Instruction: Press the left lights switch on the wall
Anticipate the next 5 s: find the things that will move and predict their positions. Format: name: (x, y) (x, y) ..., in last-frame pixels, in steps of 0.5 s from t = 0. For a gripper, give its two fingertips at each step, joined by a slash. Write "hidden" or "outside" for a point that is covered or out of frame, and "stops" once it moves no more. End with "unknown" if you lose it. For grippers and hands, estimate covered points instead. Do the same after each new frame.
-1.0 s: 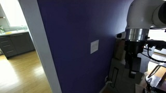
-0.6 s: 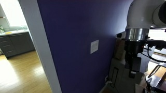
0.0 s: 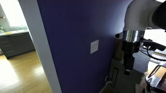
gripper: (125, 66)/(126, 74) (111, 58)/(108, 64) (107, 55)/(102, 60) (107, 55)/(102, 59) (106, 52)/(101, 56) (105, 52)/(101, 56) (106, 49)/(102, 53) (103, 48)/(100, 52) (99, 49)/(98, 50) (98, 48)/(98, 48) (98, 47)/(98, 47)

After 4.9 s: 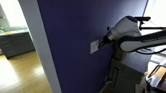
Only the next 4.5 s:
gripper: (98, 47)/(98, 47) (97, 47)/(97, 47) (96, 47)/(96, 47) (95, 47)/(95, 47) (94, 46)/(94, 46) (94, 46)/(94, 46) (94, 46)/(94, 47) (96, 48)/(94, 49) (105, 47)/(101, 50) (114, 43)/(109, 46)

